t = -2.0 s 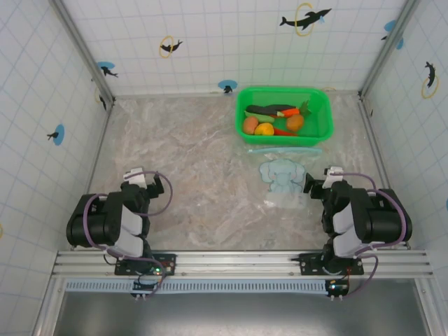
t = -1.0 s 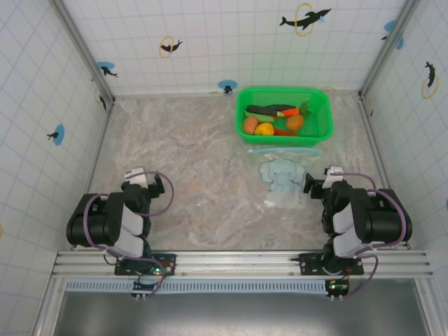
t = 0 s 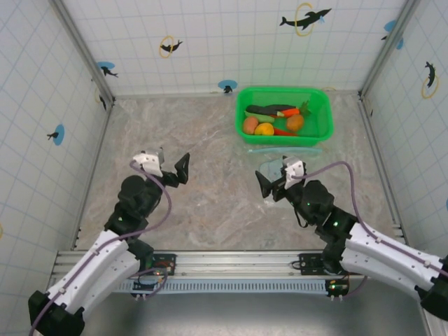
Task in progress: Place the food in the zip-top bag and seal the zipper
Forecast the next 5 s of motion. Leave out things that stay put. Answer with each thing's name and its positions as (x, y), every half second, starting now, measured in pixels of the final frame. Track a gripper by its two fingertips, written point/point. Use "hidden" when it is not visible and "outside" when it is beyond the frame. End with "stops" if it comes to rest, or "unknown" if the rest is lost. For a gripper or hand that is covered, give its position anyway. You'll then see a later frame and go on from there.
clear zip-top bag with elephant print: (283, 176) (283, 176) (283, 176) (283, 176) (283, 176) (253, 170) (223, 164) (222, 163) (216, 164) (209, 173) (208, 174)
robot's left gripper: (163, 149)/(188, 154) (173, 162)/(195, 158) (175, 171)/(198, 169) (175, 174)/(198, 173) (180, 179)/(202, 179) (180, 178)/(202, 178) (179, 168)/(201, 161) (187, 170)/(207, 162) (181, 180)/(201, 176) (191, 176)/(211, 171) (222, 169)/(243, 171)
robot's right gripper: (258, 171)/(283, 158) (274, 158)/(300, 157) (297, 169)/(315, 174) (300, 178)/(313, 182) (313, 181)/(326, 188) (275, 196)/(284, 204) (222, 186)/(239, 191) (253, 162)/(270, 163) (241, 174)/(248, 174) (236, 187)/(248, 184) (298, 160)/(311, 166)

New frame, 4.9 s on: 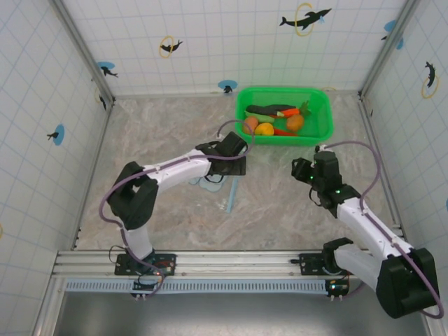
clear zip-top bag with elephant print: (209, 174) (207, 174) (204, 175) (197, 174) (190, 171) (186, 169) (184, 169) (182, 169) (184, 172) (187, 175) (191, 174)
green plastic basket: (283, 116) (283, 116) (283, 116) (283, 116) (283, 116) (282, 125) (278, 146) (274, 167) (274, 171) stops
yellow bell pepper: (264, 130) (264, 130) (264, 130) (264, 130) (264, 130) (263, 140) (259, 164) (255, 188) stops
brown potato: (295, 123) (295, 123) (295, 123) (295, 123) (295, 123) (294, 131) (291, 153) (288, 175) (287, 179) stops
orange-pink oval fruit: (250, 125) (250, 125) (250, 125) (250, 125) (250, 125) (248, 134) (243, 157) (239, 180) (238, 185) stops
light green gourd: (260, 117) (260, 117) (260, 117) (260, 117) (260, 117) (258, 126) (253, 147) (249, 169) (248, 174) stops
red chili pepper: (280, 132) (280, 132) (280, 132) (280, 132) (280, 132) (279, 141) (275, 163) (272, 185) (272, 190) stops
dark green cucumber: (261, 110) (261, 110) (261, 110) (261, 110) (261, 110) (259, 119) (255, 140) (251, 162) (251, 166) stops
dark purple eggplant: (279, 108) (279, 108) (279, 108) (279, 108) (279, 108) (278, 116) (274, 136) (270, 156) (270, 160) stops
orange carrot with green leaves: (289, 113) (289, 113) (289, 113) (289, 113) hidden hidden hidden (277, 165) stops
robot's left gripper: (219, 167)/(241, 167) (225, 173)/(239, 175) (231, 178)/(231, 178) (223, 178)/(223, 178) (206, 170)/(207, 170) (199, 164)/(199, 164) (196, 161)/(196, 161) (193, 161)/(193, 161) (204, 170)/(204, 170) (199, 168)/(199, 168) (200, 166)/(200, 166)
robot's right gripper: (293, 161)/(306, 166) (298, 165)/(311, 171) (298, 166)/(310, 171) (283, 171)/(296, 174) (272, 140)/(287, 143) (268, 128)/(283, 129) (270, 154)/(281, 154) (264, 192)/(276, 190) (251, 185)/(270, 182) (246, 189)/(264, 186) (248, 192)/(259, 190)

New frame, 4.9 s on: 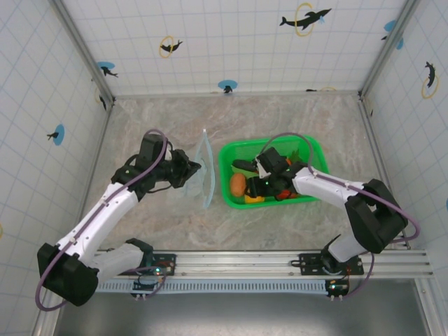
clear zip-top bag with elephant print: (190, 173) (195, 176) (201, 174) (205, 171) (211, 168) (208, 163) (203, 159) (198, 155) stops
yellow bell pepper: (254, 194) (256, 181) (223, 150) (221, 149) (218, 162) (197, 182) (193, 184) (194, 180) (195, 183) (196, 186) (196, 186)
brown potato: (287, 179) (287, 179) (287, 179) (287, 179) (287, 179) (287, 179) (287, 179) (287, 179) (287, 179) (288, 178) (278, 169)
robot's left gripper: (199, 166)/(200, 166) (204, 168)/(204, 168) (210, 164)/(211, 164) (210, 161)/(210, 161) (210, 149)/(210, 149) (202, 149)/(202, 149) (190, 147)/(191, 147) (188, 143)/(188, 143) (188, 147)/(189, 147) stops
robot's right gripper: (246, 192)/(260, 191) (250, 176)/(261, 176) (219, 147)/(228, 146) (215, 145)/(223, 145) (215, 153)/(228, 151) (210, 153)/(227, 150) (238, 134)/(254, 132) (275, 166)/(298, 171) (277, 174)/(298, 182) (281, 172)/(297, 177) (284, 166)/(298, 171)

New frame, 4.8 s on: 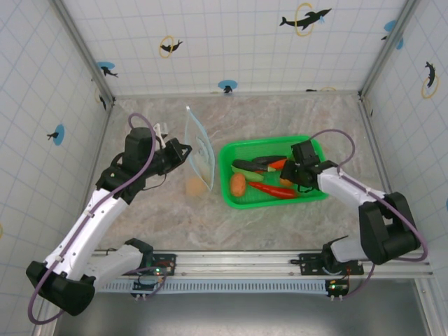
clear zip-top bag with elephant print: (196, 158) (198, 158) (200, 159) (202, 159) (206, 159) (207, 165) (203, 164) stops
brown potato: (288, 177) (264, 157) (239, 138) (206, 134) (207, 146) (201, 173) (200, 175) stops
orange-pink oval fruit: (238, 185) (238, 185) (238, 185) (238, 185) (238, 185) (238, 185) (238, 185) (238, 185) (239, 185) (242, 181) (241, 160)
robot's right gripper: (283, 171)/(297, 176) (283, 161)/(296, 165) (235, 137)/(248, 135) (197, 134)/(210, 129) (201, 141)/(217, 136) (198, 142)/(220, 133) (219, 135)/(240, 128) (243, 161)/(260, 161) (235, 183)/(251, 185) (234, 183)/(245, 185) (237, 160)/(248, 161)

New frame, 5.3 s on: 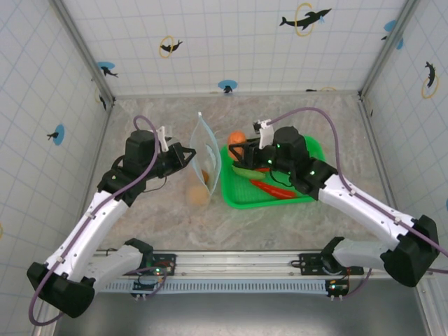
yellow bell pepper: (199, 195) (199, 195) (200, 195) (201, 195) (203, 191) (204, 187) (204, 185) (201, 186) (199, 186) stops
brown potato: (199, 177) (201, 177) (203, 177) (205, 176) (206, 174) (207, 172) (206, 170) (204, 170) stops
orange-pink oval fruit: (237, 146) (207, 146) (204, 164) (200, 183) (201, 187) (202, 191) (202, 194) (198, 195) (195, 195) stops
light green gourd: (249, 173) (249, 173) (249, 173) (249, 173) (249, 173) (249, 173) (248, 173) (248, 173) (247, 173) (253, 173) (261, 166)
robot's left gripper: (194, 152)/(195, 152) (195, 151)/(195, 151) (195, 151)/(195, 151) (195, 150)/(195, 150) (195, 150)/(195, 150) (192, 141)/(192, 141) (194, 157)/(194, 157) (188, 141)/(189, 140) (189, 148)/(189, 148) stops
robot's right gripper: (230, 147)/(241, 143) (202, 150)/(213, 143) (205, 164)/(215, 158) (203, 172)/(218, 163) (211, 161)/(226, 154) (219, 147)/(234, 141) (232, 143)/(248, 138) (256, 154)/(273, 153) (249, 176)/(265, 172) (241, 178)/(253, 172) (246, 177)/(253, 173)

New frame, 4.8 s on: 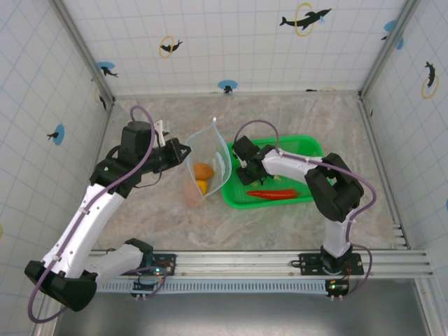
green plastic basket: (275, 171) (275, 171) (275, 171) (275, 171) (275, 171) (275, 171) (275, 171) (275, 171) (275, 171) (275, 172) (273, 181)
light green gourd: (262, 174) (259, 155) (256, 136) (233, 138) (210, 140) (209, 166) (210, 177) stops
orange carrot with green leaves: hidden hidden (278, 167) hidden hidden hidden (278, 167) hidden hidden (279, 168) (283, 179)
robot's right gripper: (244, 178)/(251, 174) (251, 165)/(259, 163) (252, 144)/(259, 144) (213, 137)/(218, 135) (201, 151)/(208, 148) (202, 152)/(217, 148) (223, 137)/(237, 133) (253, 163)/(271, 159) (255, 193)/(272, 183) (257, 194)/(269, 186) (253, 187)/(257, 184)

